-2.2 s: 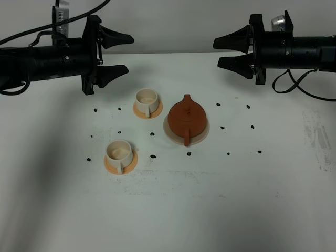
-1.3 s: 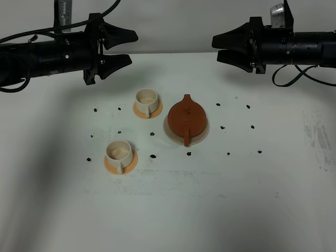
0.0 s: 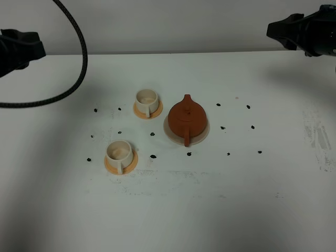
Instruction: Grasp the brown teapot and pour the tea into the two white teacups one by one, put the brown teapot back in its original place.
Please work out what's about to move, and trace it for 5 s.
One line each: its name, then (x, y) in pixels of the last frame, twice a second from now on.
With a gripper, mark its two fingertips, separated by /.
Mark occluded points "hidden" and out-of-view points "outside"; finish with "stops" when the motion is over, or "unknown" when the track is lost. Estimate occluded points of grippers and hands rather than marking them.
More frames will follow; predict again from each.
left black gripper: (38, 37)/(45, 51) (9, 80)/(14, 110) (12, 156)/(6, 210) outside outside outside outside outside outside outside outside
right black gripper: (271, 27)/(267, 32) (250, 62)/(232, 69) (234, 65)/(216, 76) (254, 59)/(234, 72) (264, 56)/(242, 69) (263, 53)/(242, 66) (270, 44)/(247, 56) (279, 35)/(255, 45) (250, 39)/(226, 48) (201, 69)/(188, 83) (168, 114)/(174, 136)

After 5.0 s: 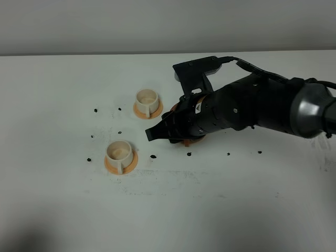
right black gripper: (165, 118)/(173, 140) (188, 120)/(179, 133) (198, 119)/(184, 125) (200, 123)/(181, 128) (201, 124)/(182, 129) (198, 127)/(179, 131) (198, 128)/(178, 132) (201, 130)/(181, 132) (200, 131)/(179, 132) (198, 135)/(178, 136) (196, 138)/(177, 140)

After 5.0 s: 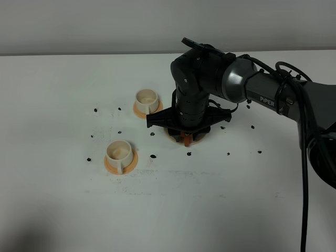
brown teapot: (187, 119) (187, 119) (186, 118) (186, 117) (187, 116) (186, 116) (187, 116) (186, 114) (184, 112) (181, 110) (169, 106)
right black gripper: (196, 139)/(177, 140) (194, 138)/(179, 139) (191, 137)/(186, 139) (193, 137)/(187, 139) (195, 136)/(190, 139) (195, 135)/(190, 138) (195, 134)/(190, 137) (195, 132)/(190, 135) (195, 130)/(190, 133) (193, 127)/(188, 130) (184, 120)/(180, 123)

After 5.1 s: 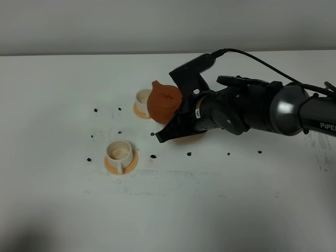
brown teapot: (166, 104) (165, 100) (165, 96) (163, 93) (163, 92) (169, 94) (172, 98) (174, 100) (172, 92) stops
right black gripper: (182, 118)/(177, 121) (182, 112)/(178, 115) (183, 105)/(179, 109) (183, 100)/(179, 104) (182, 98)/(179, 102) (188, 98)/(185, 102) (191, 100)/(189, 104) (192, 100)/(190, 104) (191, 92)/(189, 97) (190, 90)/(188, 95) (192, 88)/(191, 93)

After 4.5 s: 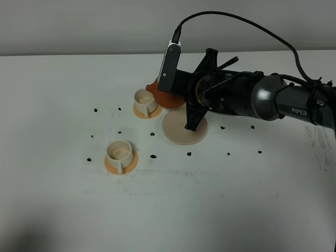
brown teapot: (170, 91) (172, 90) (174, 90) (174, 90) (173, 91) (173, 90) (173, 87) (174, 86) (172, 86) (170, 85) (172, 83)
right black gripper: (190, 90)/(188, 94) (192, 88)/(191, 93) (193, 87)/(193, 92) (193, 87)/(192, 91) (192, 86)/(192, 91) (192, 85)/(192, 89) (192, 81)/(192, 85) (192, 80)/(193, 84) (191, 79)/(191, 84) (189, 77)/(189, 82) (190, 75)/(191, 80)

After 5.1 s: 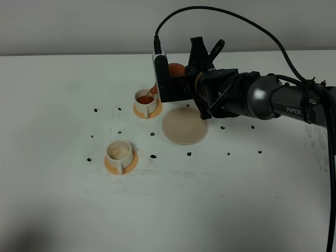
brown teapot: (172, 83) (172, 81) (172, 80) (172, 79) (172, 77) (172, 80) (170, 69) (176, 66) (176, 77) (182, 69) (188, 62)
right black gripper: (190, 75)/(191, 80) (189, 73)/(190, 77) (188, 70)/(190, 75) (188, 69)/(190, 74) (188, 68)/(190, 72) (189, 72)/(191, 77) (190, 65)/(190, 70) (196, 70)/(193, 74) (195, 82)/(192, 87) (202, 74)/(199, 79) (209, 66)/(206, 71)

